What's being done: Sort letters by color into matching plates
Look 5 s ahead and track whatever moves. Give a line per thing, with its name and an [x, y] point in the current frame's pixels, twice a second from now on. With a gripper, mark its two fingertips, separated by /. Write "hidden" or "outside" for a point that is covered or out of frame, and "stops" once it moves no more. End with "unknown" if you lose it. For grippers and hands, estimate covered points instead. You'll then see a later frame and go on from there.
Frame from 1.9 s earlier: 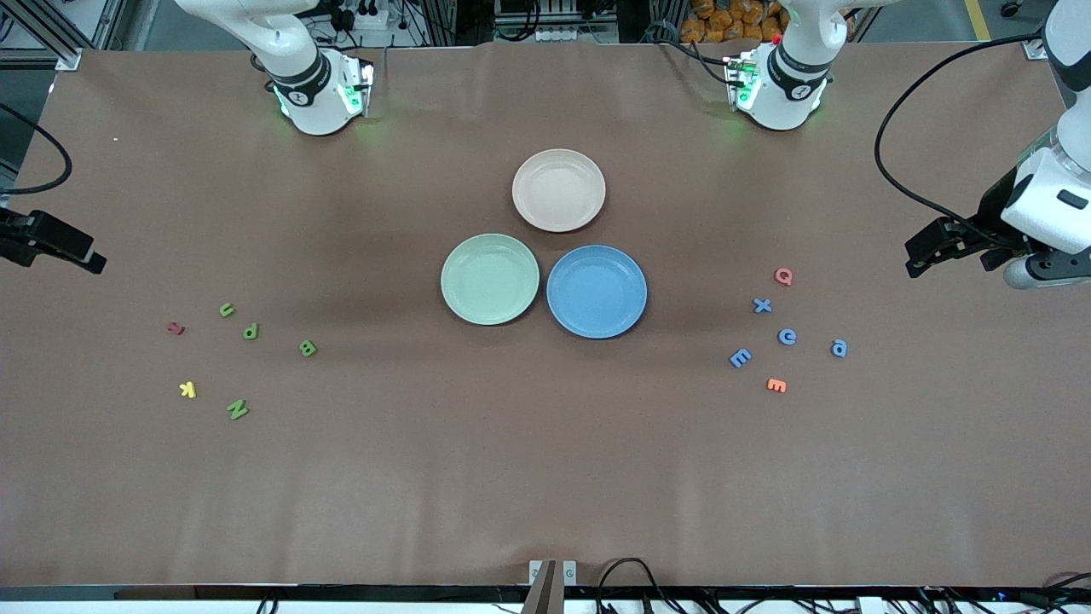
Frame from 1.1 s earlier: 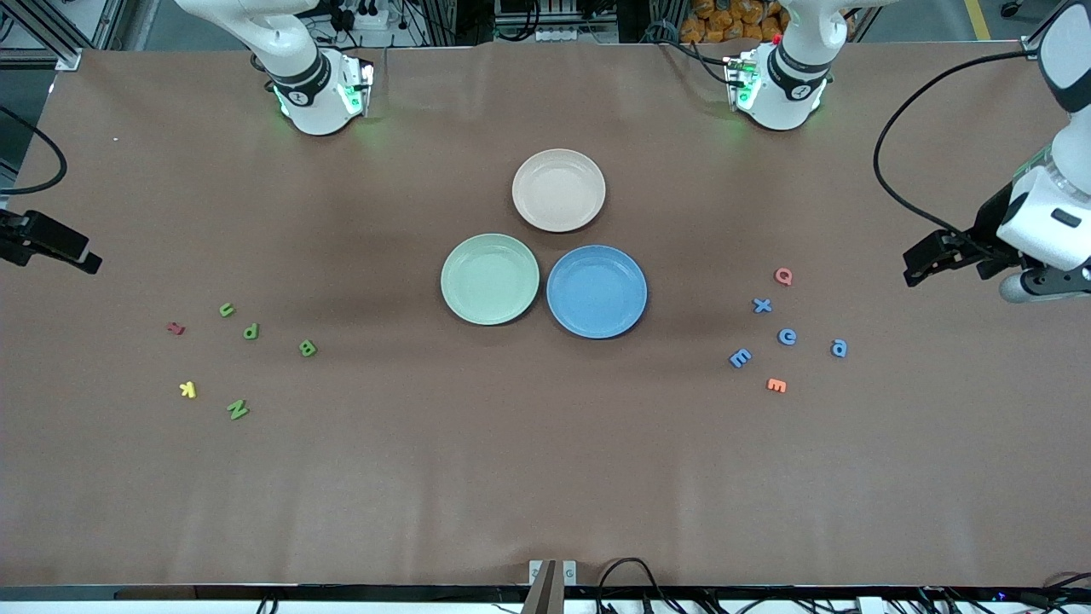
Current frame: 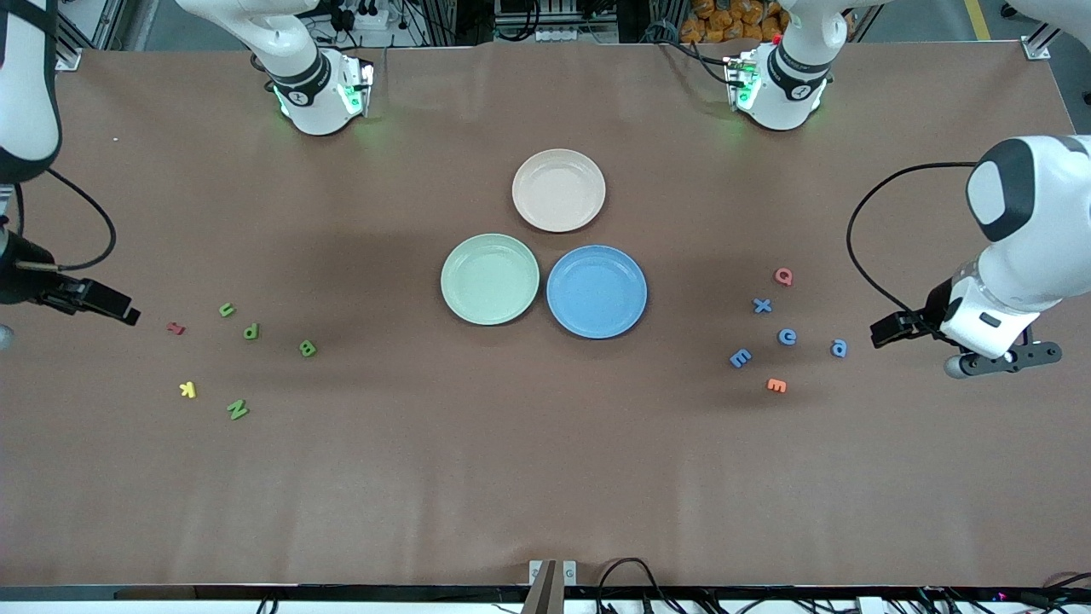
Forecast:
robot's left gripper: [877, 345]/[930, 336] [876, 348]/[928, 346] [855, 346]/[905, 349] [841, 348]/[890, 356] [834, 347]/[880, 355] [830, 348]/[871, 355] [831, 348]/[865, 355] [830, 348]/[861, 353] [831, 348]/[857, 353] stops
robot's right gripper: [81, 310]/[136, 320] [123, 356]/[169, 368] [165, 389]/[209, 400] [195, 406]/[237, 417] [210, 406]/[252, 414] [205, 402]/[244, 416] [209, 396]/[240, 421] [224, 394]/[245, 425] [233, 389]/[253, 421] [232, 389]/[252, 421] [237, 398]/[250, 418]

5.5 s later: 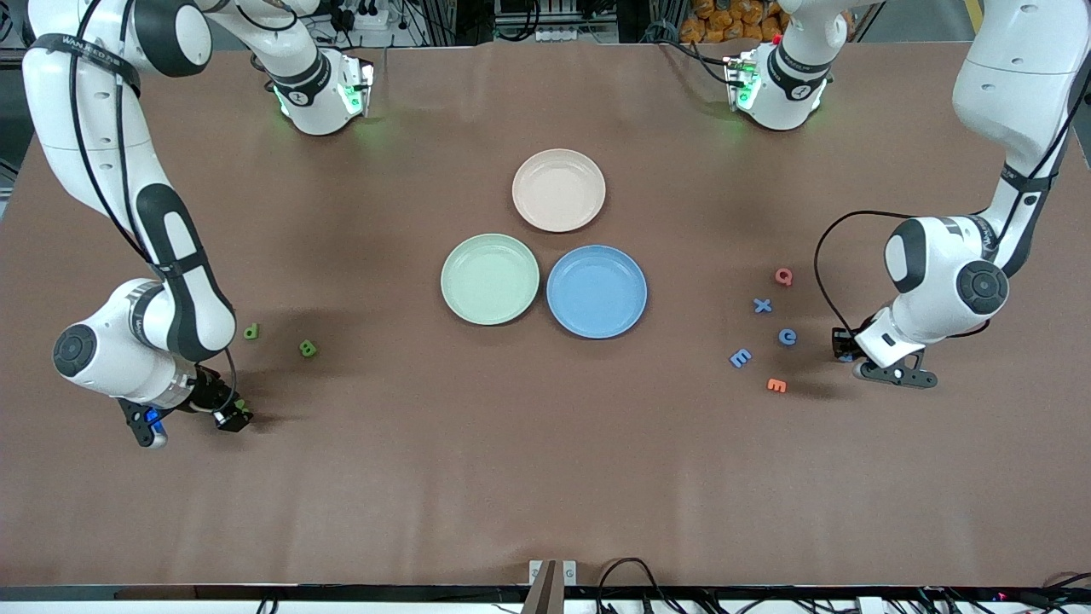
green letter N: [237, 409] [237, 409] [237, 409] [240, 408] [245, 405] [256, 400] [335, 368] [421, 327] hidden hidden hidden
robot's left gripper: [839, 355]/[852, 357] [850, 351]/[864, 353] [820, 346]/[834, 346] [783, 343]/[797, 341] [749, 334]/[762, 329] [718, 323]/[730, 316] [674, 309]/[684, 300] [639, 301]/[649, 292] [617, 299]/[625, 289] [610, 307]/[619, 298] [607, 323]/[622, 306]
robot's right gripper: [237, 399]/[249, 418] [236, 401]/[246, 418] [235, 403]/[243, 416] [235, 403]/[243, 416] [235, 402]/[243, 413] [253, 398]/[262, 408] [328, 369]/[340, 378] [412, 321]/[426, 327] [463, 286]/[478, 291] [461, 273]/[488, 282] [427, 287]/[469, 302]

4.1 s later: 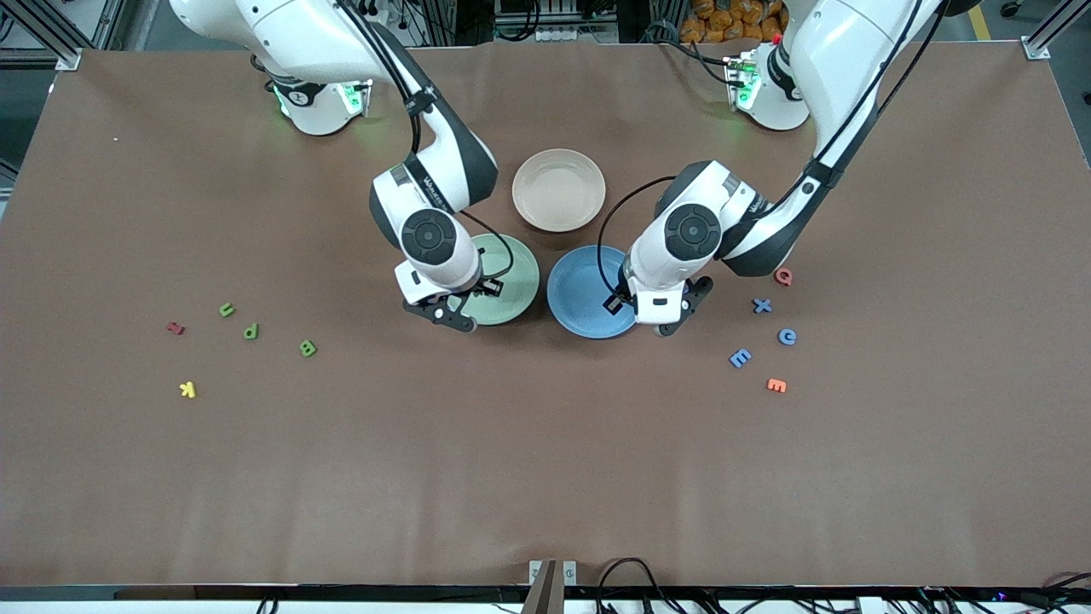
robot's left gripper: [615, 299]/[624, 290] [610, 309]/[619, 300] [606, 325]/[623, 305] [627, 344]/[658, 312] [684, 356]/[724, 329] [751, 373]/[784, 338] [748, 375]/[775, 340] [736, 369]/[761, 337] stops
robot's right gripper: [466, 283]/[481, 288] [458, 273]/[489, 283] [415, 294]/[457, 310] [329, 328]/[370, 349] [285, 344]/[324, 365] [263, 349]/[299, 371] [271, 343]/[307, 363] [280, 344]/[316, 363] [284, 345]/[319, 363] [290, 340]/[322, 357] [292, 339]/[323, 355]

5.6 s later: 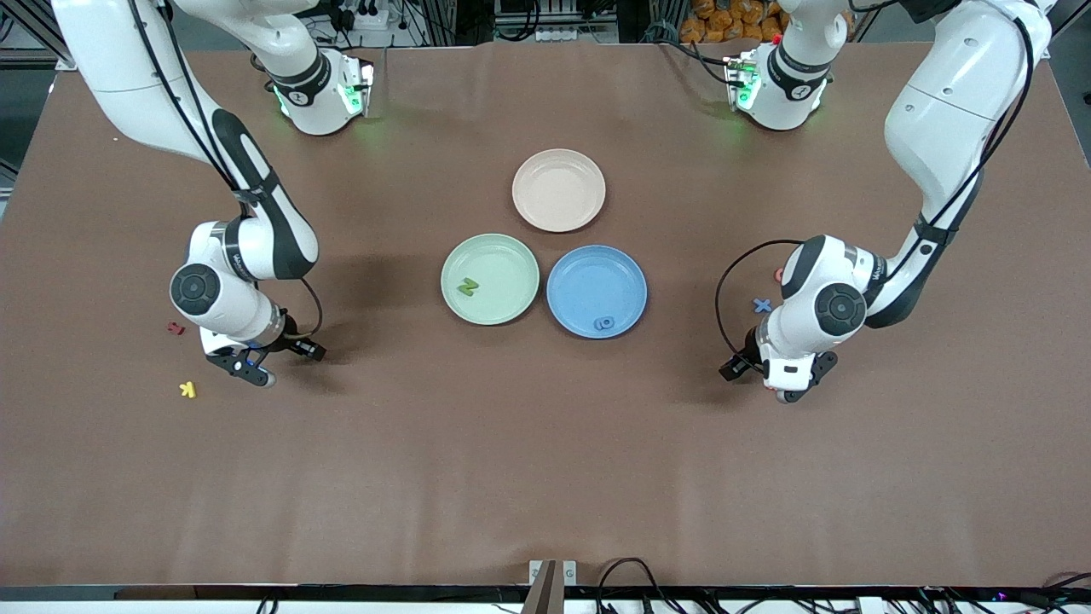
green letter B: [307, 348] [307, 348] [307, 348] [307, 348] [330, 337] [367, 320] [417, 299] [466, 278] [486, 269] stops
blue letter E: hidden [737, 363] [728, 361] [714, 358] [681, 348] [646, 336] [629, 326] [612, 316] hidden hidden [614, 302]
robot's left gripper: [726, 371]/[751, 348] [731, 368]/[744, 356] [728, 362]/[742, 351] [710, 358]/[724, 345] [680, 350]/[694, 336] [643, 335]/[656, 321] [619, 320]/[632, 306] [609, 313]/[621, 298] [591, 307]/[609, 284] [590, 324]/[616, 289] [628, 351]/[654, 314]
robot's right gripper: [293, 342]/[319, 355] [295, 345]/[316, 354] [299, 347]/[315, 354] [299, 348]/[314, 354] [300, 340]/[316, 345] [365, 324]/[381, 329] [440, 289]/[457, 293] [476, 266]/[493, 270] [373, 305]/[417, 315] [326, 321]/[371, 329] [285, 336]/[333, 334]

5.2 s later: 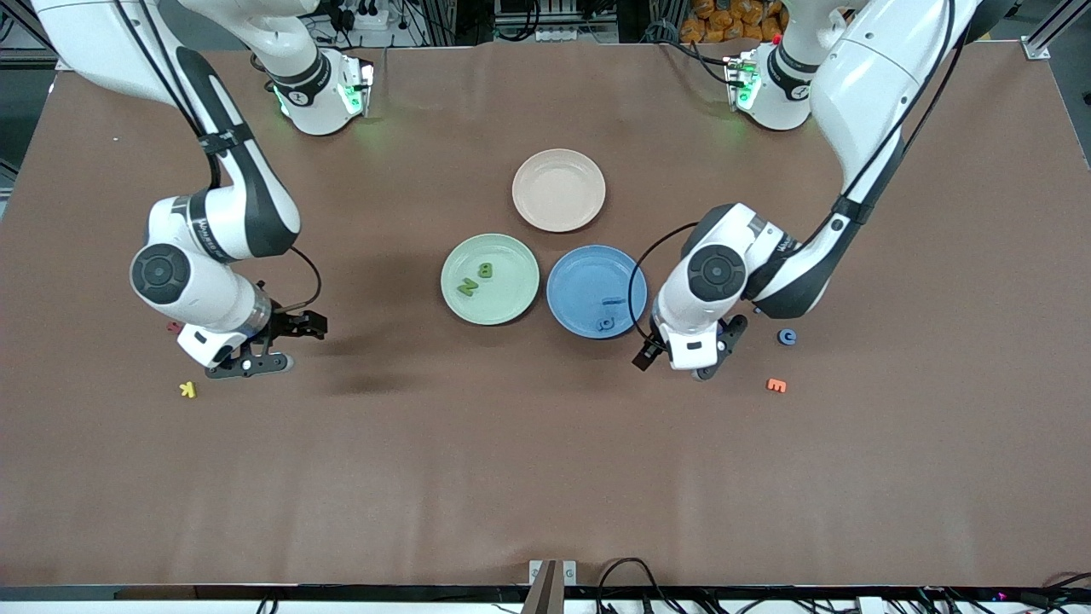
robot's left gripper: [642, 358]/[668, 322] [684, 368]/[710, 331] [720, 372]/[746, 335] [761, 370]/[785, 333] [779, 366]/[802, 338] [779, 355]/[801, 328] [775, 348]/[800, 325] stops
robot's right gripper: [273, 340]/[320, 334] [241, 346]/[289, 336] [220, 348]/[267, 341] [217, 338]/[261, 336] [228, 340]/[269, 338] [225, 340]/[266, 338] [232, 338]/[267, 336] [236, 338]/[263, 337] [241, 339]/[255, 338] stops

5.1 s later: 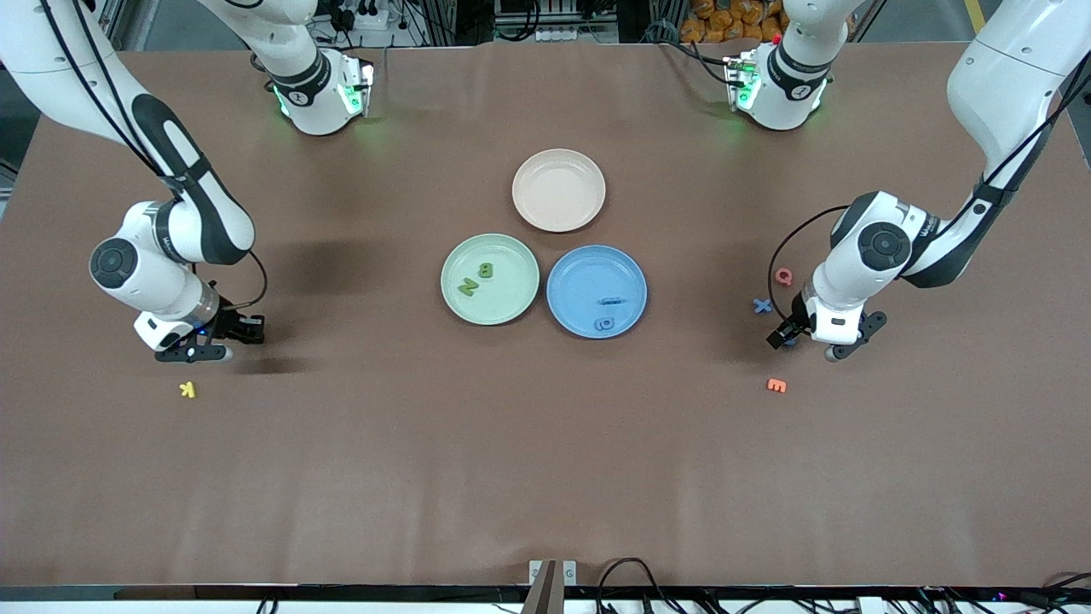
blue capital letter G: [786, 336] [786, 336] [786, 336] [786, 336] [784, 337] [774, 338] [739, 332] [684, 316] [628, 299] [610, 300] [597, 303]
robot's left gripper: [774, 345]/[798, 325] [777, 345]/[799, 326] [779, 346]/[801, 328] [781, 345]/[798, 331] [778, 346]/[790, 336] [773, 349]/[785, 339] [741, 345]/[753, 335] [685, 332]/[698, 322] [630, 309]/[642, 298] [601, 292]/[613, 281] [586, 292]/[598, 280]
robot's right gripper: [248, 339]/[260, 339] [275, 332]/[287, 332] [312, 325]/[324, 325] [357, 313]/[370, 313] [405, 294]/[418, 294] [446, 276]/[458, 276] [460, 266]/[478, 266] [439, 267]/[483, 268] [382, 299]/[427, 303] [324, 319]/[367, 329] [254, 331]/[292, 349]

